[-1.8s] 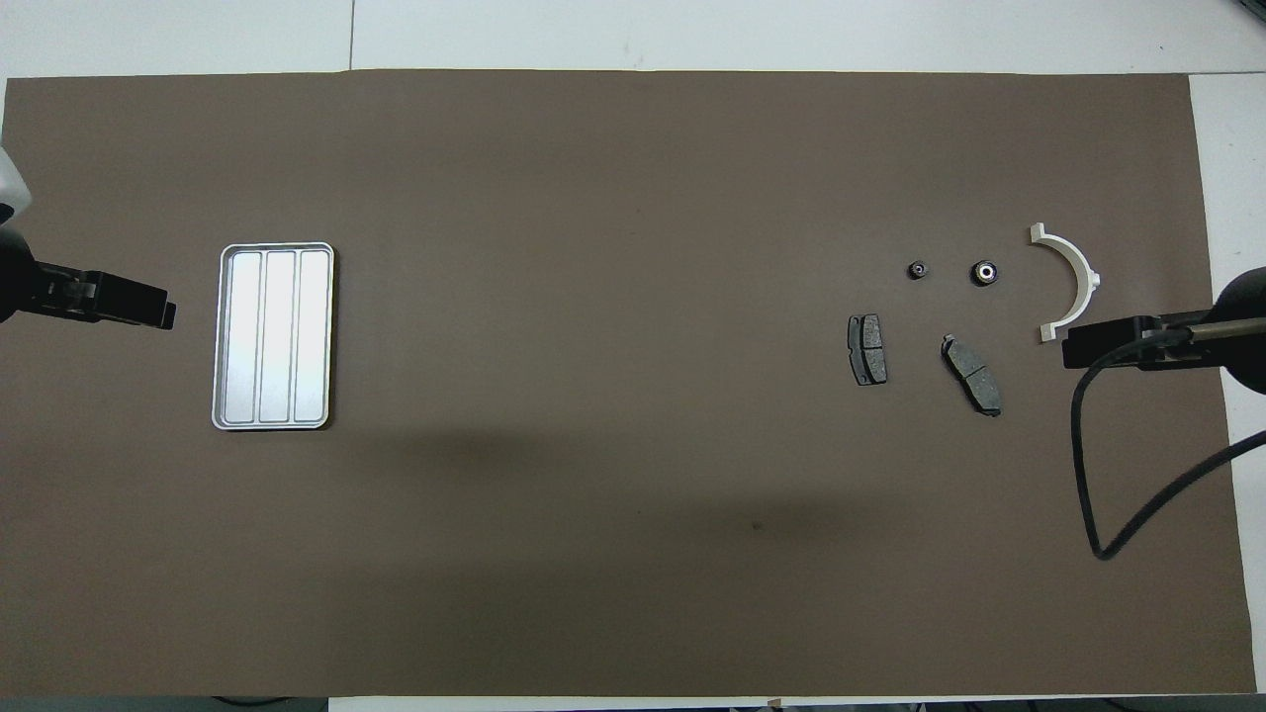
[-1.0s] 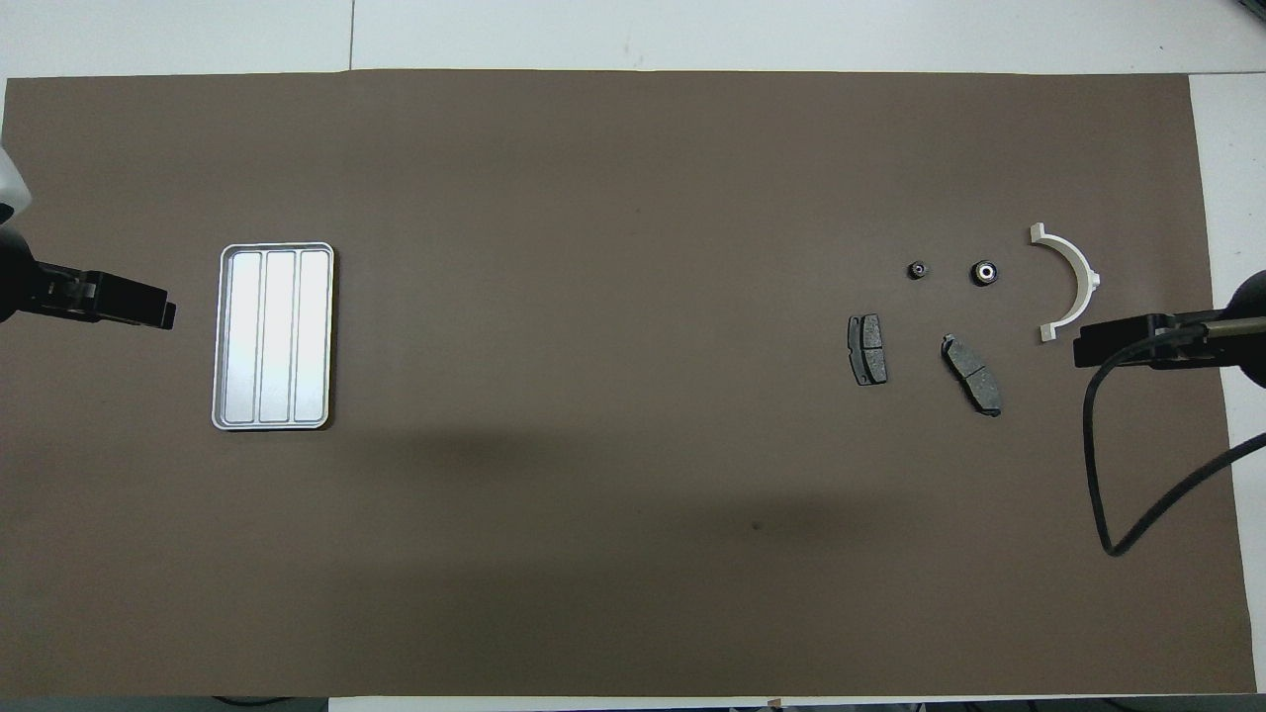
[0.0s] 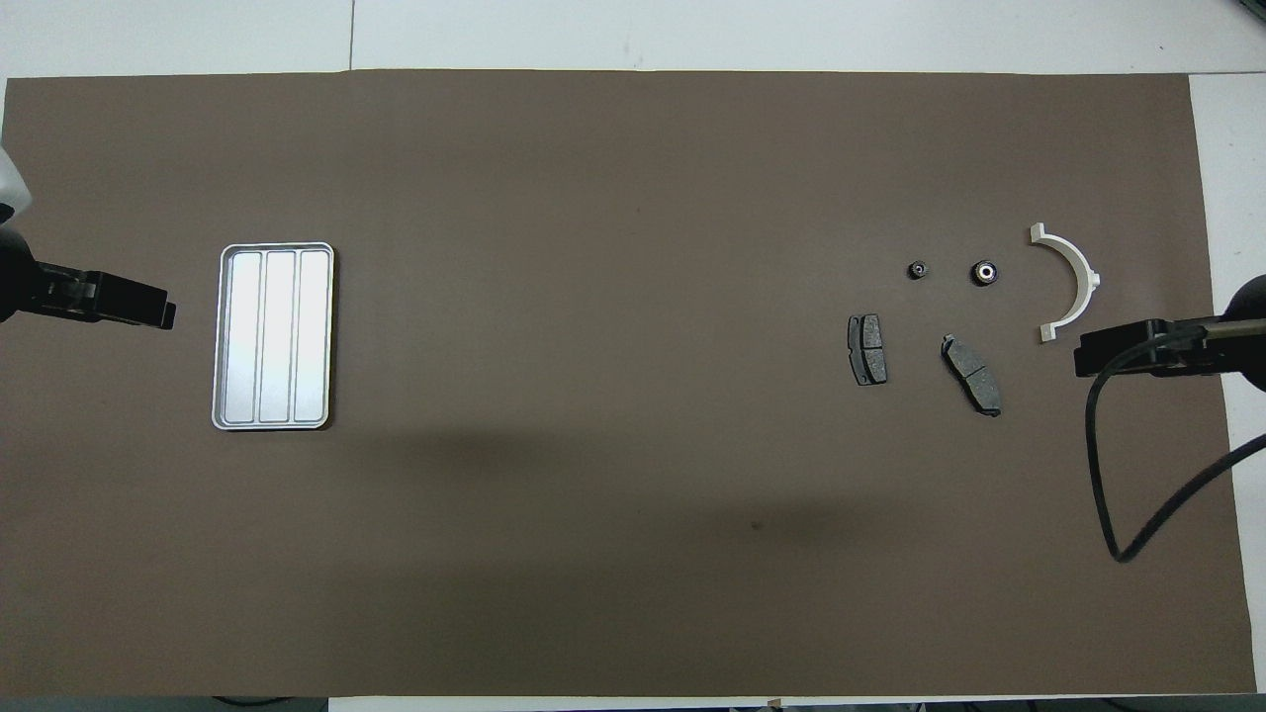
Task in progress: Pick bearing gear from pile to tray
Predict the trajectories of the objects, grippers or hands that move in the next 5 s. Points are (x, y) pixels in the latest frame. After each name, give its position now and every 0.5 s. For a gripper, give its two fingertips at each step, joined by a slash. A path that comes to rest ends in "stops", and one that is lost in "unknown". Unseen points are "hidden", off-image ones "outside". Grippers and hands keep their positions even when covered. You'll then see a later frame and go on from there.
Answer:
robot's right gripper: (1199, 361)/(1083, 362) (1219, 338)/(1098, 340) (1229, 315)/(1106, 317) (1234, 309)/(1110, 311) (1234, 308)/(1110, 310) (1233, 299)/(1109, 301) (1233, 283)/(1109, 285) (1227, 257)/(1104, 259) (1229, 253)/(1106, 255) (1238, 227)/(1113, 231) (1181, 217)/(1076, 219)

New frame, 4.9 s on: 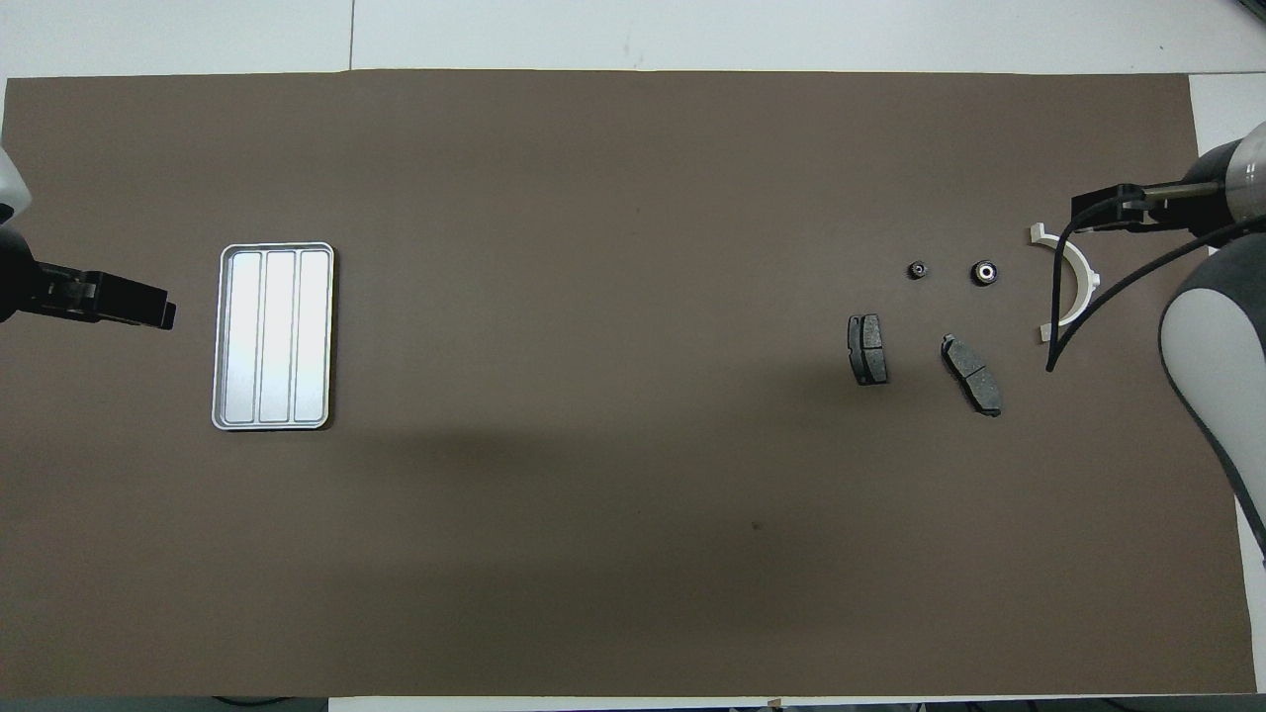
robot's right gripper: (1191, 218)/(1082, 220) (1116, 222)/(1025, 219) (1053, 234)/(978, 222) (1033, 241)/(958, 226) (1022, 251)/(953, 233) (1006, 274)/(939, 261) (1021, 273)/(955, 262) (1018, 280)/(957, 270) (1010, 282)/(964, 274) (999, 281)/(974, 277) (1006, 271)/(981, 267)

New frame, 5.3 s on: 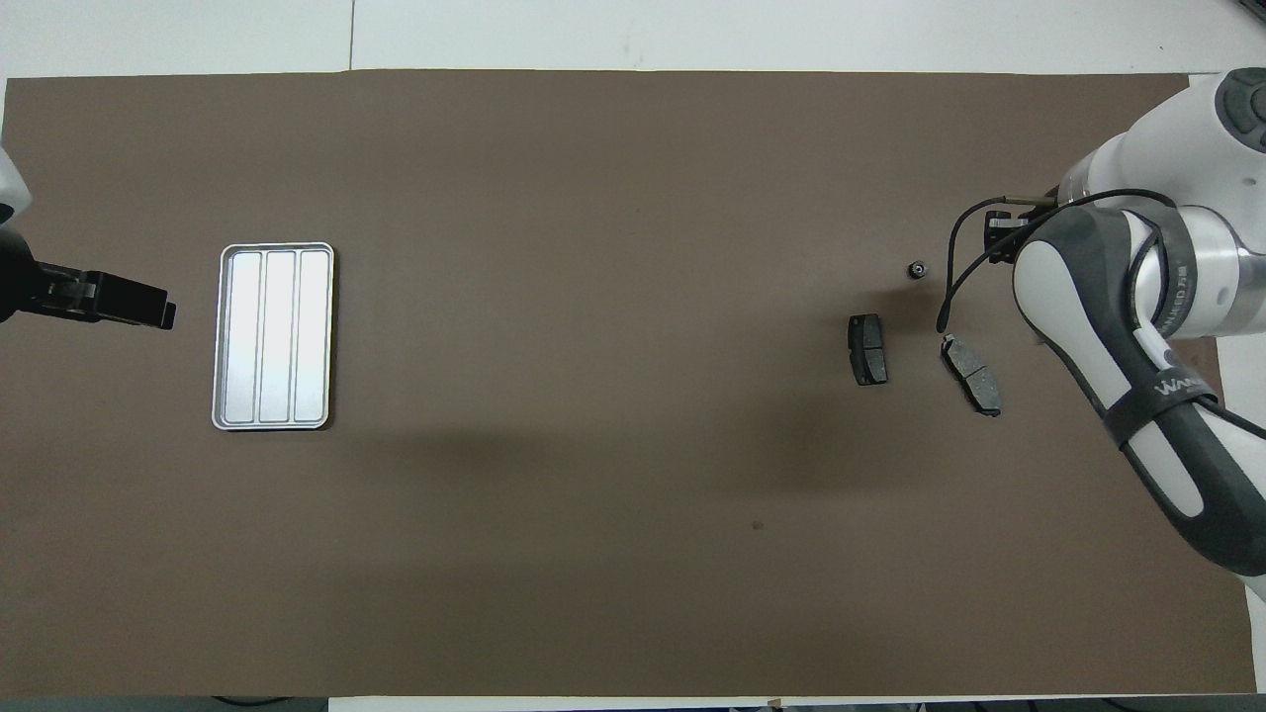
robot's right gripper: (1023, 258)/(995, 254) (974, 269)/(941, 265) (833, 318)/(801, 308) (716, 357)/(689, 343) (664, 364)/(640, 350) (630, 375)/(608, 363) (630, 374)/(608, 361) (629, 372)/(607, 360) (634, 374)/(605, 356) (655, 366)/(598, 328) (706, 308)/(642, 270)

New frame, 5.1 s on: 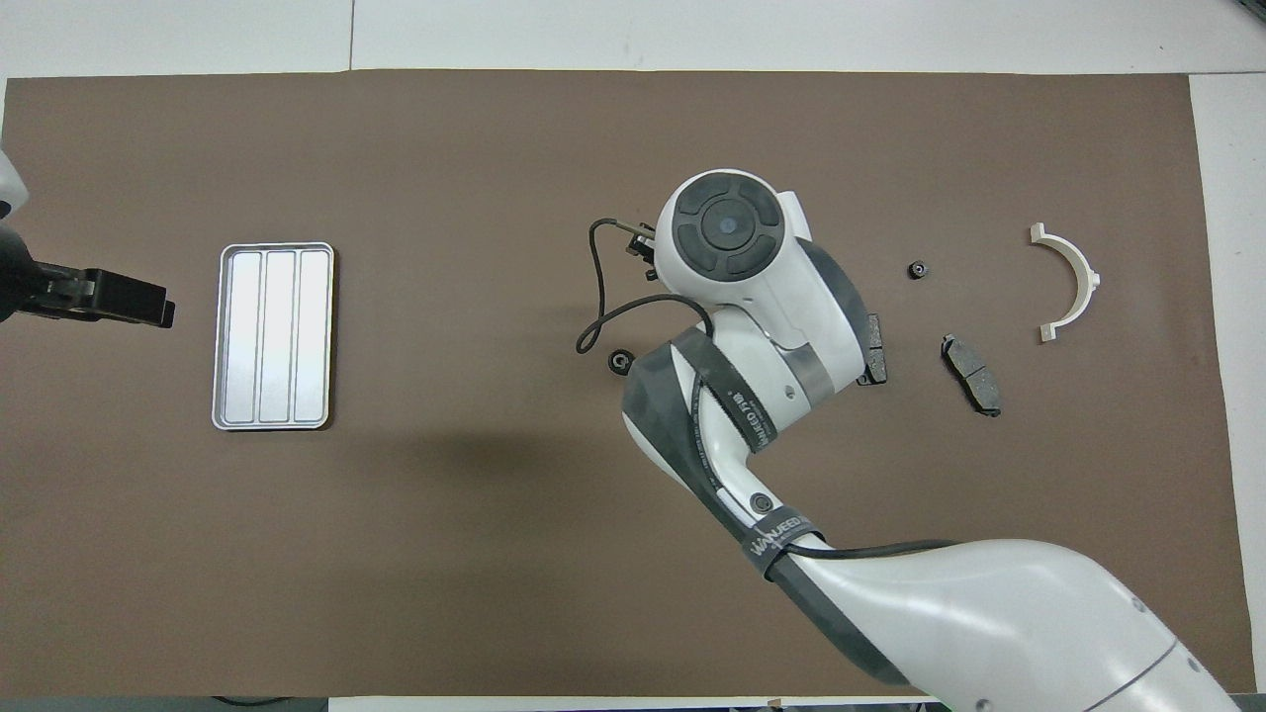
robot's left gripper: (160, 312)/(54, 306) (162, 307)/(54, 316) (264, 319)/(165, 333) (463, 317)/(378, 332) (549, 318)/(474, 333) (564, 307)/(490, 321) (595, 311)/(523, 324) (628, 334)/(558, 346) (642, 346)/(572, 357) (648, 359)/(580, 368) (651, 360)/(585, 369)
robot's right gripper: (732, 292)/(663, 258) (789, 261)/(711, 242) (818, 254)/(739, 233) (840, 227)/(760, 208) (840, 225)/(760, 207) (869, 230)/(786, 218) (967, 216)/(878, 212) (1030, 229)/(943, 231) (973, 243)/(894, 241) (955, 256)/(881, 249) (958, 269)/(885, 263)

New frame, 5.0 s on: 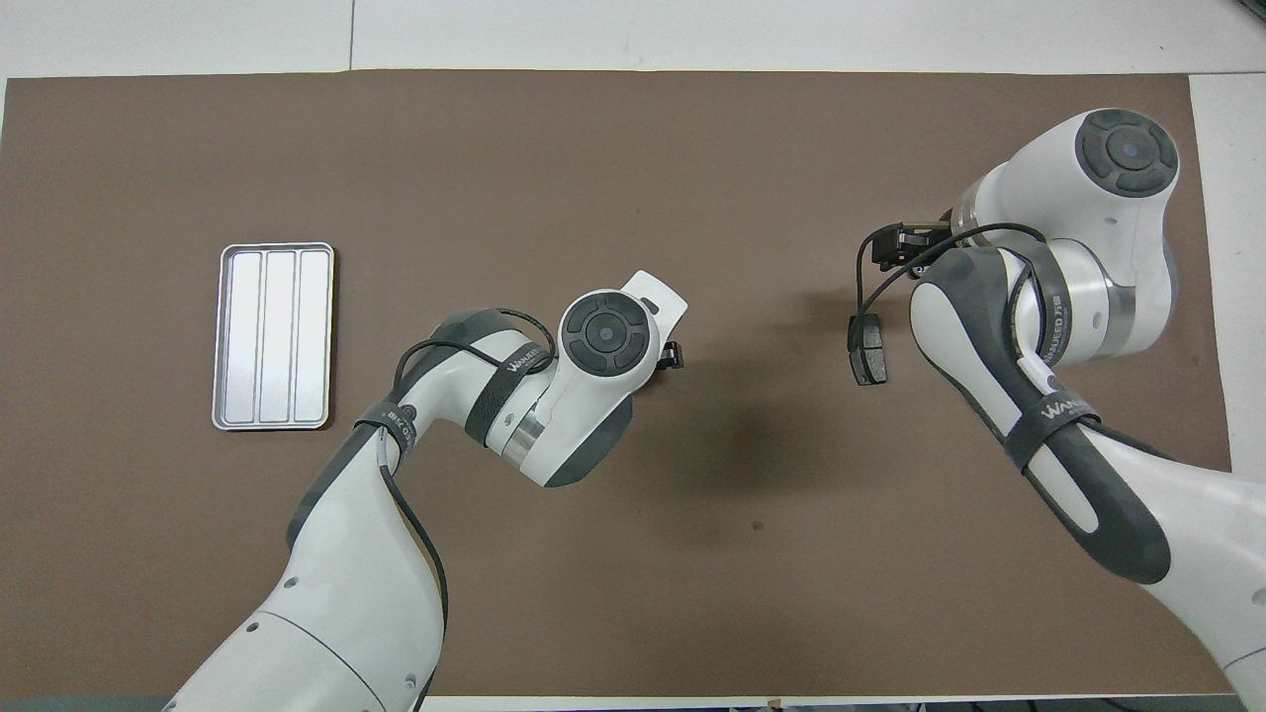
larger black bearing gear: hidden hidden hidden hidden hidden (214, 297) (222, 331) (240, 349) (252, 360) (263, 368) (276, 370)
robot's left gripper: (651, 360)/(585, 369) (647, 357)/(588, 365) (626, 351)/(597, 355) (574, 303)/(543, 309) (432, 270)/(395, 274) (237, 294)/(201, 290) (231, 330)/(199, 325) (252, 342)/(222, 337) (266, 353)/(236, 348) (279, 366)/(251, 361) (297, 368)/(268, 362)
robot's right gripper: (958, 269)/(885, 263) (956, 270)/(886, 262) (956, 268)/(889, 259) (944, 264)/(884, 256) (936, 264)/(892, 257) (932, 266)/(897, 261) (922, 265)/(906, 263) (919, 264)/(903, 262) (932, 250)/(914, 248) (904, 250)/(883, 248) (776, 295)/(755, 288)

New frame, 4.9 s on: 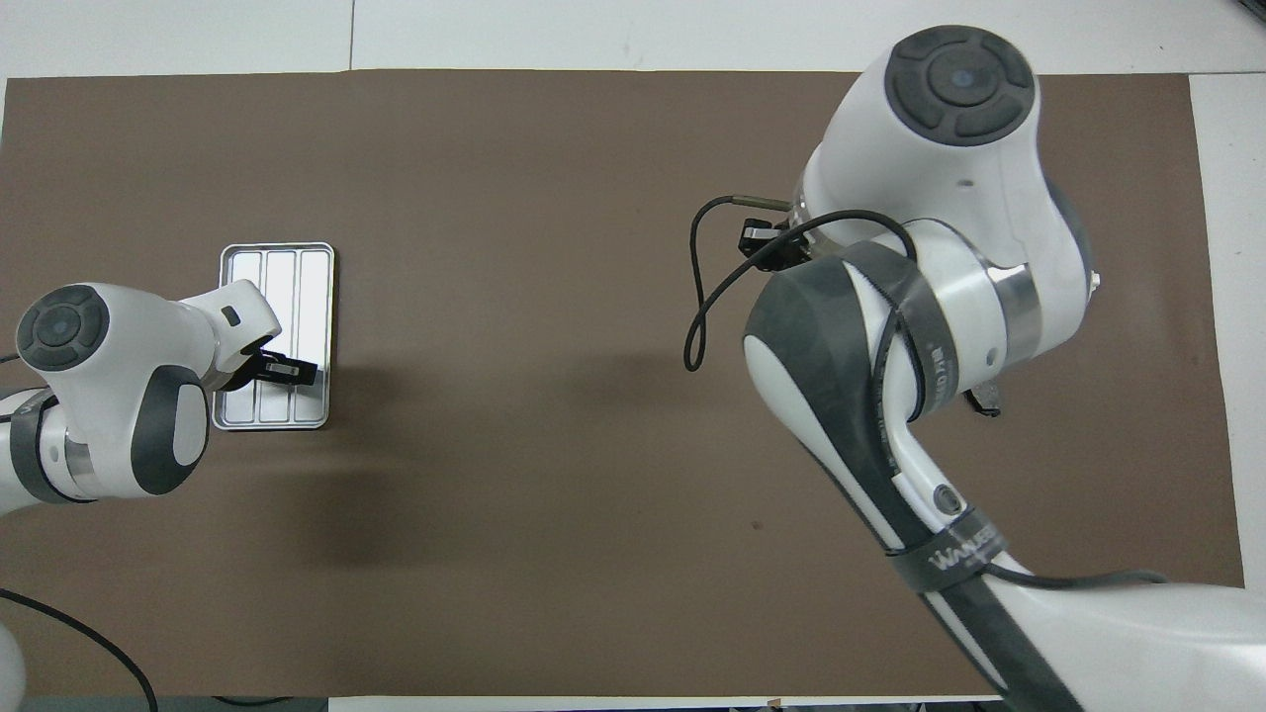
robot's left gripper: (295, 368)/(266, 363) (317, 370)/(262, 359) (320, 370)/(252, 360) (365, 339)/(293, 339) (371, 338)/(298, 341) (401, 337)/(329, 341) (425, 343)/(354, 347) (487, 352)/(416, 361) (586, 338)/(516, 352) (620, 330)/(552, 343) (627, 342)/(560, 355)
robot's right gripper: (800, 284)/(779, 278) (686, 338)/(666, 330) (658, 360)/(640, 352) (635, 372)/(619, 365) (618, 372)/(603, 365) (619, 370)/(600, 361) (672, 336)/(611, 301) (781, 276)/(705, 247) (893, 232)/(809, 217) (974, 208)/(887, 205) (980, 209)/(893, 208)

